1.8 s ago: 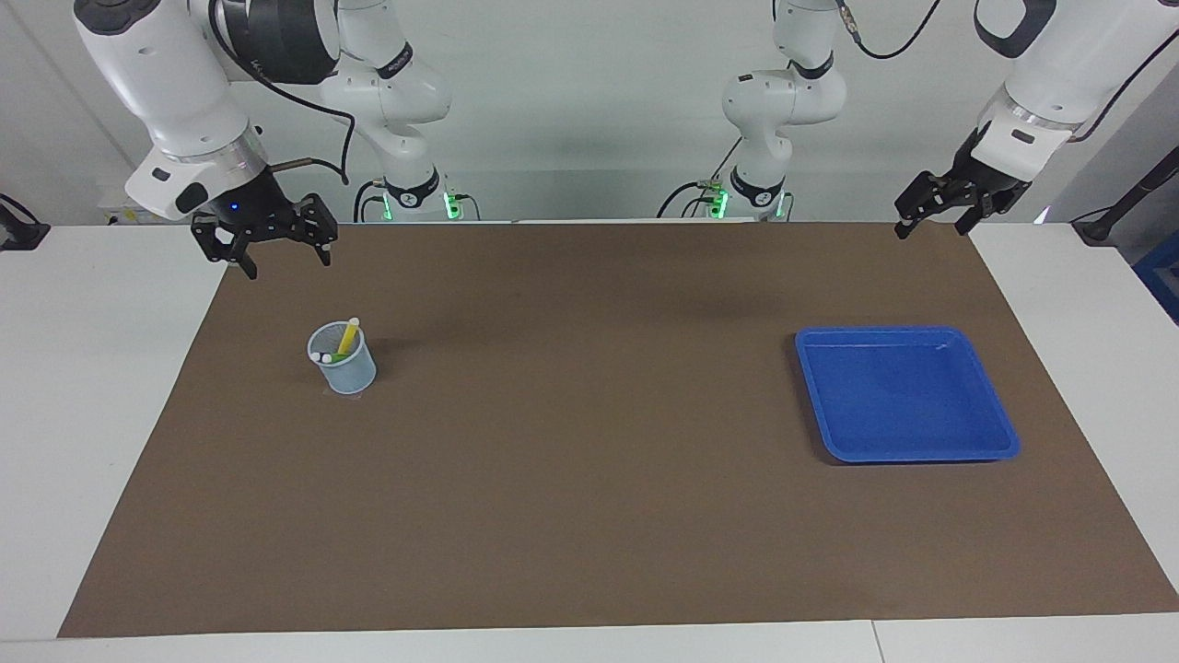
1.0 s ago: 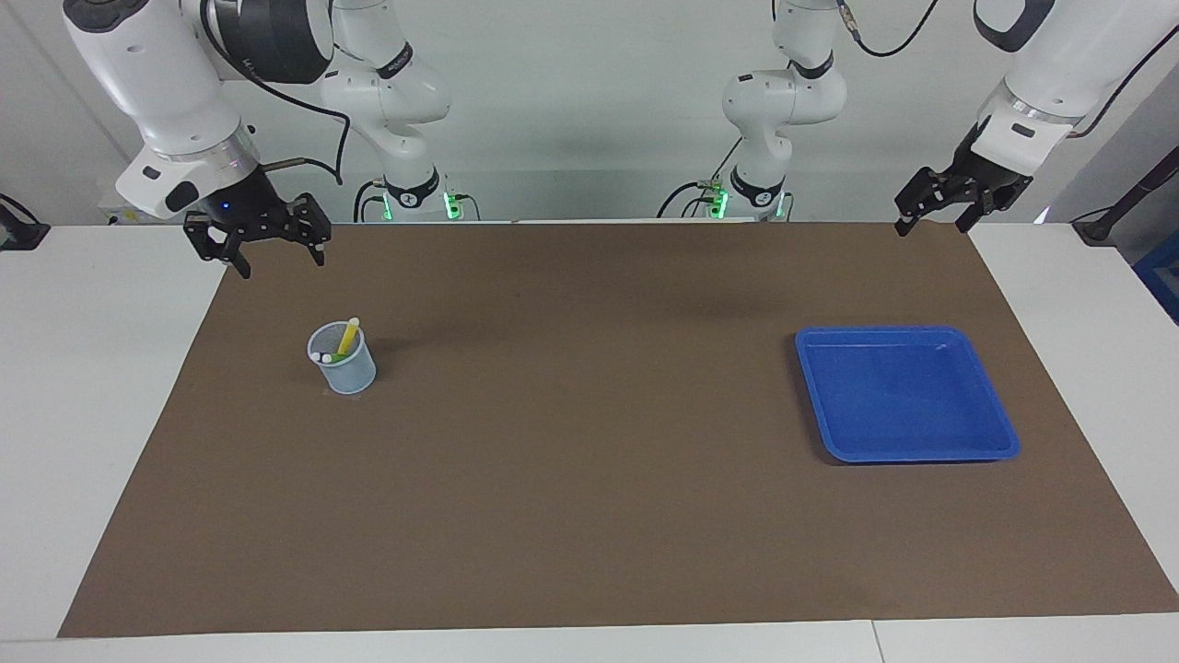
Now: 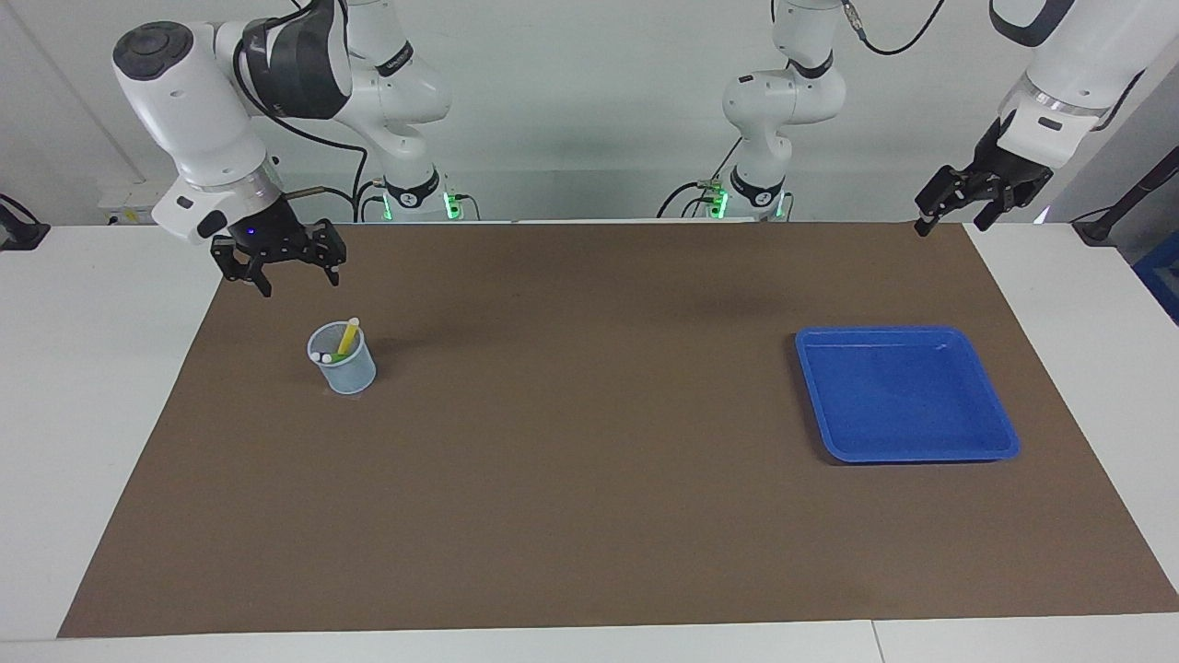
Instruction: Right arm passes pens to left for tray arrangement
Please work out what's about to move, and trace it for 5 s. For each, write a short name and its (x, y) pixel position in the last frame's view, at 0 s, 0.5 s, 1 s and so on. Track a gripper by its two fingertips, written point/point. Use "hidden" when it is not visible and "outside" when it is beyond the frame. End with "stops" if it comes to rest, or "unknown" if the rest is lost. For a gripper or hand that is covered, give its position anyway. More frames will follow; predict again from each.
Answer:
yellow pen: (345, 352) (345, 352) (345, 352) (345, 352) (345, 352) (344, 351) (341, 348) (323, 330) (357, 294) (448, 269) (545, 249)
robot's left gripper: (924, 230)/(979, 224) (915, 237)/(970, 229) (868, 245)/(923, 237) (851, 245)/(899, 238) (833, 244)/(876, 235) (816, 242)/(856, 235) (771, 234)/(783, 215) (756, 252)/(740, 221) (746, 252)/(729, 219) (742, 248)/(724, 215) (698, 256)/(686, 221)
robot's right gripper: (276, 294)/(335, 285) (306, 302)/(351, 305) (329, 319)/(366, 324) (335, 321)/(365, 329) (340, 326)/(365, 333) (348, 330)/(363, 334) (351, 329)/(360, 332) (316, 301)/(327, 302) (331, 255)/(341, 255) (439, 235)/(450, 233) (537, 214)/(548, 210)

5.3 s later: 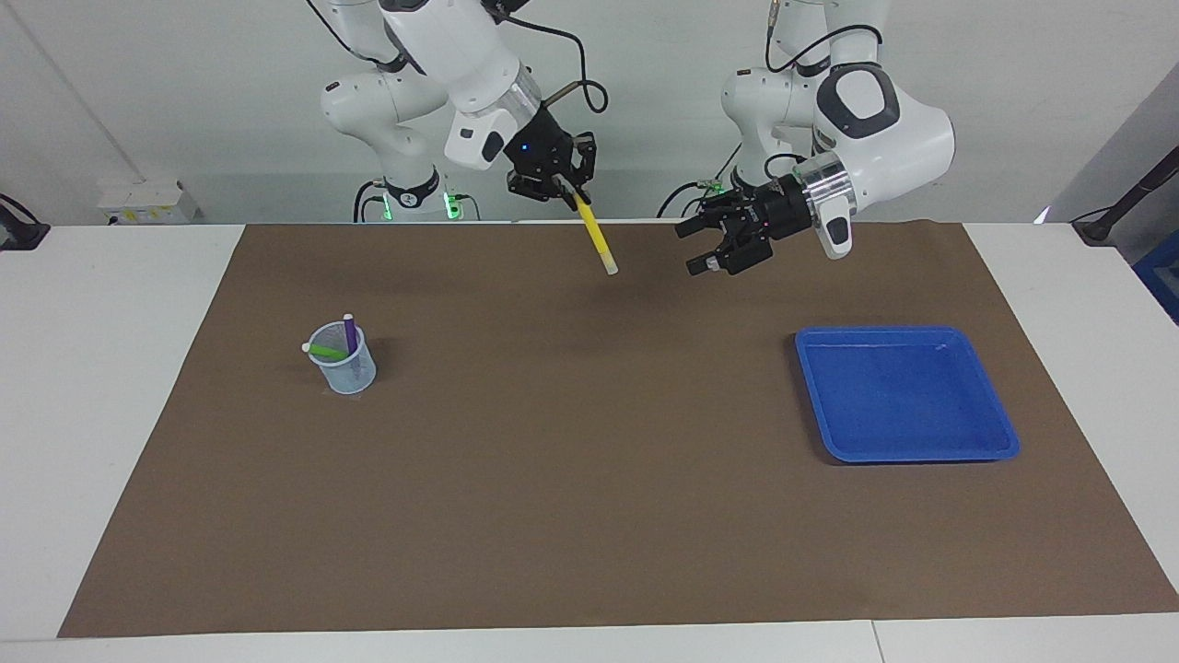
yellow pen: (597, 236) (622, 223) (627, 223) (628, 225) (628, 225) (628, 225) (628, 224) (627, 223) (625, 220) (632, 222) (656, 227)
robot's left gripper: (688, 269)/(676, 235) (657, 265)/(652, 235) (643, 261)/(641, 232) (635, 251)/(635, 223) (631, 249)/(631, 225) (628, 246)/(628, 226) (626, 241)/(627, 226) (622, 231)/(624, 226) (620, 226)/(622, 221) (626, 230)/(628, 226) (652, 233)/(659, 233)
robot's right gripper: (583, 205)/(593, 200) (607, 191)/(617, 185) (607, 195)/(618, 189) (610, 200)/(620, 194) (610, 200)/(620, 194) (610, 200)/(620, 194) (610, 201)/(620, 195) (607, 202)/(617, 196) (598, 205)/(626, 191) (550, 229)/(605, 204) (455, 271)/(511, 245)

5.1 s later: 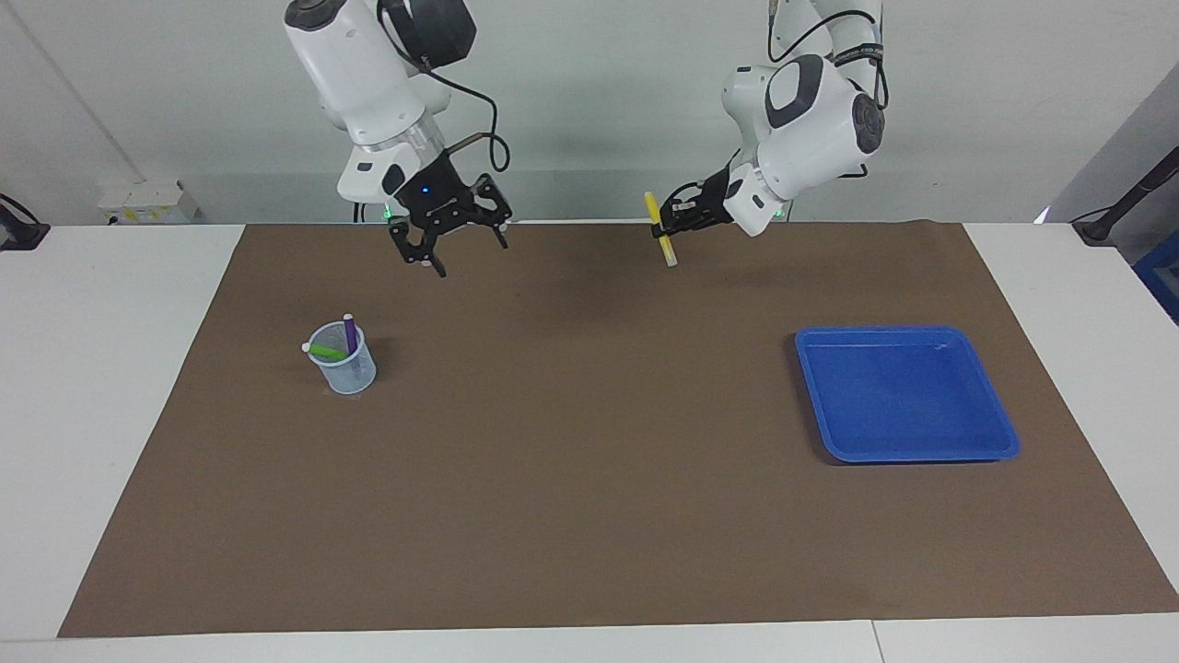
yellow pen: (661, 228) (718, 248) (764, 272) (808, 314) (832, 349) (846, 377) (851, 383) (864, 383) (876, 381) stops
purple pen: (352, 348) (352, 348) (352, 348) (352, 348) (352, 348) (352, 348) (345, 346) (351, 313) (436, 290) (567, 269) (636, 257)
robot's left gripper: (660, 236)/(667, 236) (717, 255)/(726, 257) (766, 272)/(776, 274) (807, 321)/(817, 322) (824, 361)/(834, 361) (840, 382)/(850, 382) (843, 386)/(855, 386) (830, 381)/(869, 380) (818, 365)/(855, 359) (781, 343)/(798, 323) (745, 311)/(755, 286)
robot's right gripper: (430, 278)/(487, 252) (362, 301)/(413, 284) (339, 312)/(376, 313) (335, 326)/(368, 329) (337, 321)/(368, 325) (348, 323)/(359, 324) (337, 324)/(347, 324) (334, 290)/(345, 289) (431, 257)/(441, 253) (564, 239)/(574, 234) (618, 230)/(628, 224)

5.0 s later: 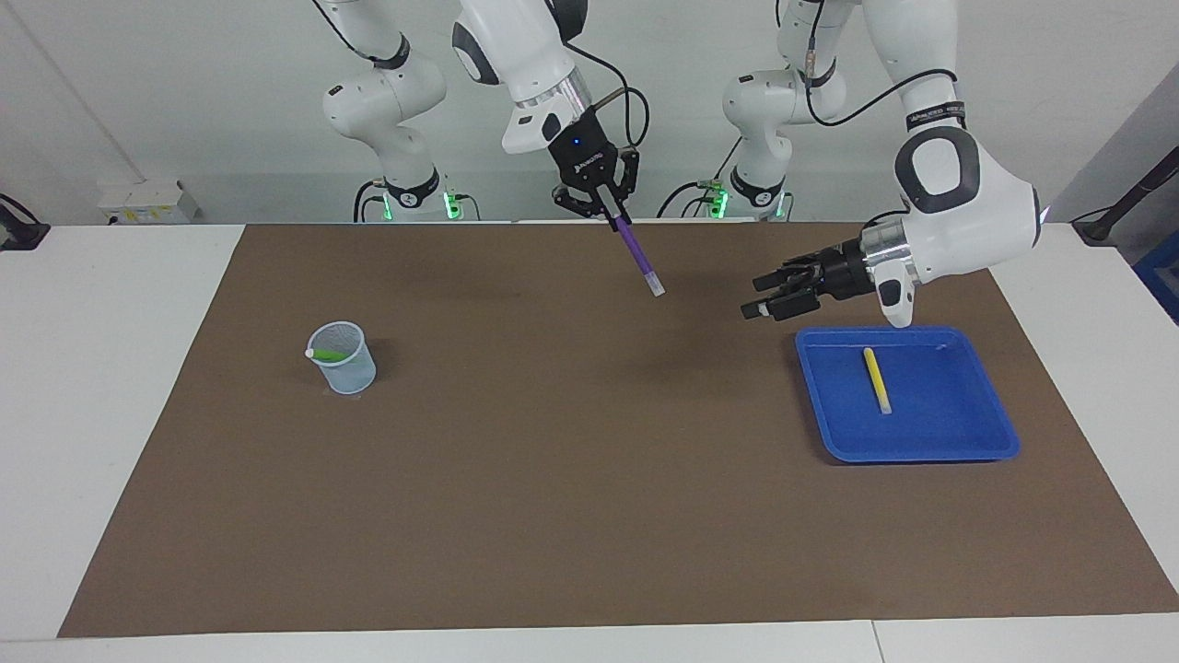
purple pen: (639, 256) (638, 258) (637, 260) (636, 261) (636, 261) (636, 261) (634, 263) (634, 262) (637, 261) (645, 265) (682, 269)
robot's left gripper: (744, 310)/(754, 285) (700, 282)/(715, 262) (639, 271)/(658, 255) (625, 272)/(641, 258) (624, 271)/(634, 262) (626, 270)/(633, 263) (627, 268)/(630, 264) (627, 268)/(630, 264) (629, 266)/(633, 262) (632, 268)/(636, 264) (668, 274)/(674, 273)
robot's right gripper: (618, 231)/(628, 225) (615, 235)/(624, 230) (614, 236)/(624, 230) (614, 236)/(624, 230) (613, 237)/(623, 231) (611, 238)/(621, 232) (610, 239)/(620, 233) (608, 240)/(619, 233) (568, 258)/(618, 229) (482, 299)/(536, 267) (389, 324)/(441, 295)

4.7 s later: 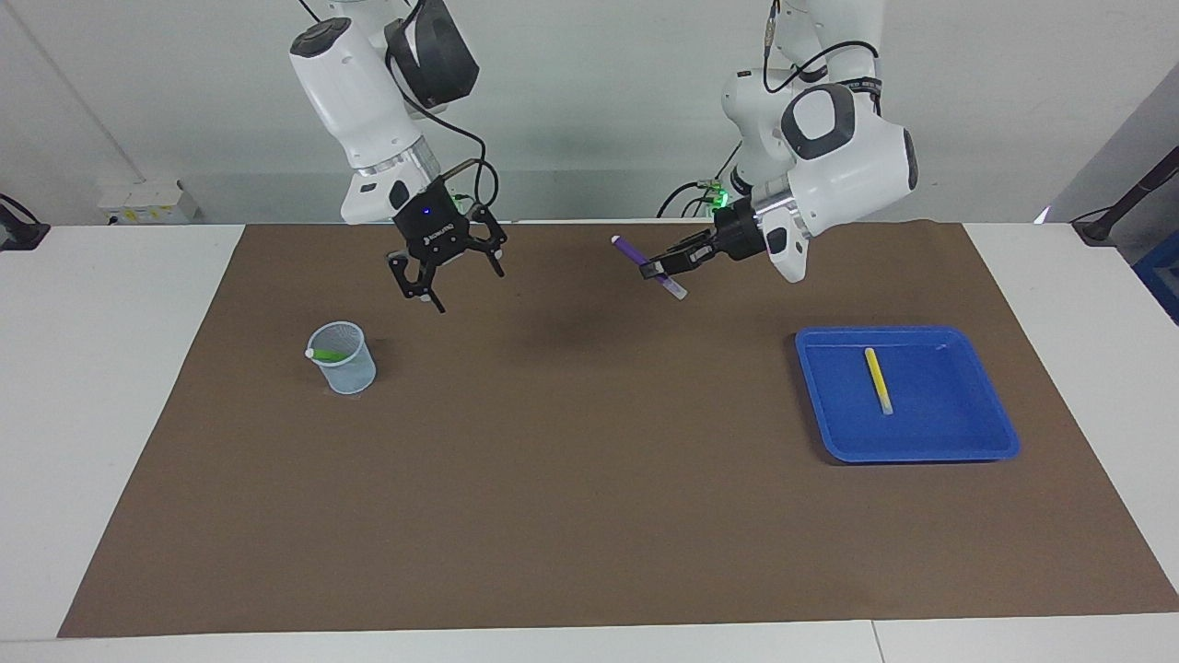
purple pen: (648, 267) (703, 270) (769, 277) (835, 293) (878, 315) (905, 344) (924, 377) (931, 389) stops
green pen: (335, 357) (335, 357) (335, 357) (335, 357) (335, 357) (335, 357) (335, 357) (335, 350) (338, 334) (361, 303) (441, 279)
robot's left gripper: (643, 273)/(647, 270) (689, 272)/(696, 272) (754, 277)/(764, 279) (832, 291)/(843, 293) (875, 318)/(885, 319) (897, 350)/(907, 350) (914, 379)/(924, 379) (931, 394)/(940, 394) (917, 395)/(957, 393) (907, 380)/(948, 374) (879, 362)/(912, 347)
robot's right gripper: (446, 310)/(501, 277) (352, 333)/(401, 310) (310, 351)/(324, 346) (300, 354)/(320, 351) (305, 356)/(327, 357) (303, 357)/(325, 359) (305, 358)/(322, 359) (310, 357)/(320, 358) (312, 338)/(323, 338) (333, 302)/(346, 301) (435, 265)/(448, 263)

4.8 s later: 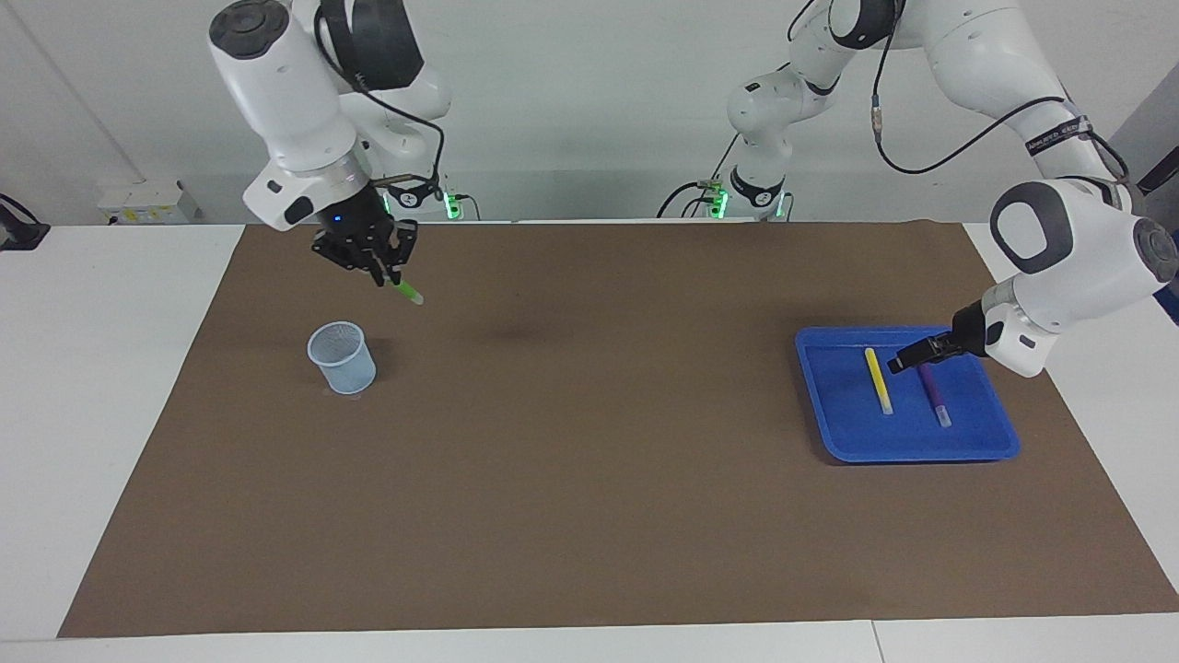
green pen: (398, 284) (520, 270) (617, 261) (646, 271) stops
robot's left gripper: (894, 368)/(932, 358) (851, 349)/(866, 320) (806, 332)/(800, 284) (751, 310)/(745, 259) (679, 292)/(674, 245) (644, 298)/(639, 253) (640, 292)/(635, 255) (634, 287)/(630, 255) (630, 278)/(628, 267) stops
robot's right gripper: (382, 283)/(395, 282) (512, 256)/(524, 255) (621, 242)/(632, 240) (619, 257)/(629, 254) (614, 261)/(623, 258) (615, 260)/(624, 257) (615, 260)/(624, 257) (614, 261)/(624, 257) (613, 262)/(623, 258) (615, 260)/(625, 256) (598, 265)/(624, 256)

